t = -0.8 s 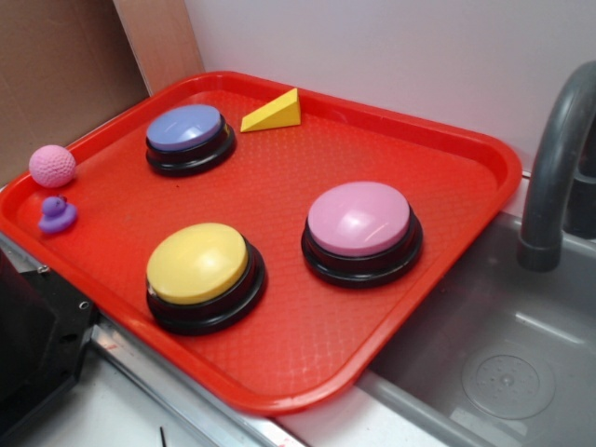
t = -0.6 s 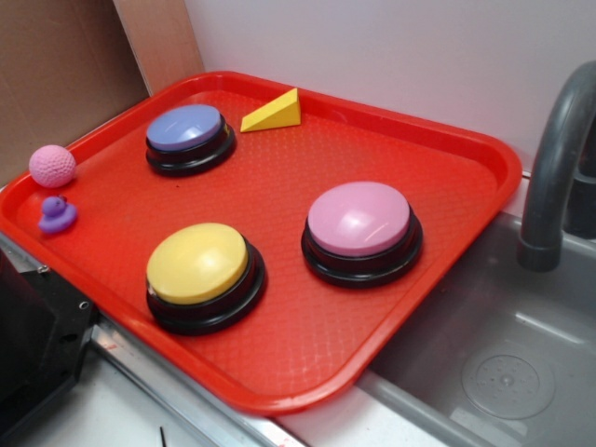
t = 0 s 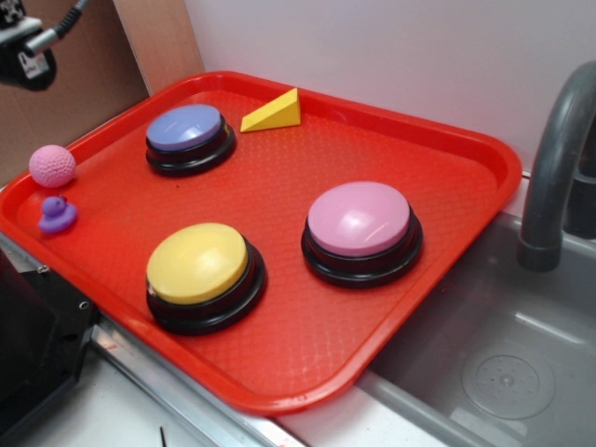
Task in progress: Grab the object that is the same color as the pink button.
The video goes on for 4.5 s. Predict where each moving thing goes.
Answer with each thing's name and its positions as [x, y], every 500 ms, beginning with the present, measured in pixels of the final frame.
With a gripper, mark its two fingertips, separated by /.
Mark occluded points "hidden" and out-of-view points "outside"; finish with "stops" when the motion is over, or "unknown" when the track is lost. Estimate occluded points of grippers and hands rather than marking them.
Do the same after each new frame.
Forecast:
pink dimpled ball: [52, 166] [52, 166] [52, 166] [52, 166] [52, 166] [51, 162] [43, 142] [35, 121] [79, 59] [124, 1]
robot's right gripper: outside/[38, 80] outside/[22, 86] outside/[54, 85] [1, 141]/[70, 121] outside/[64, 131] [21, 176]/[83, 152] [37, 178]/[86, 163] [28, 142]/[71, 135] [48, 34]/[89, 32] outside

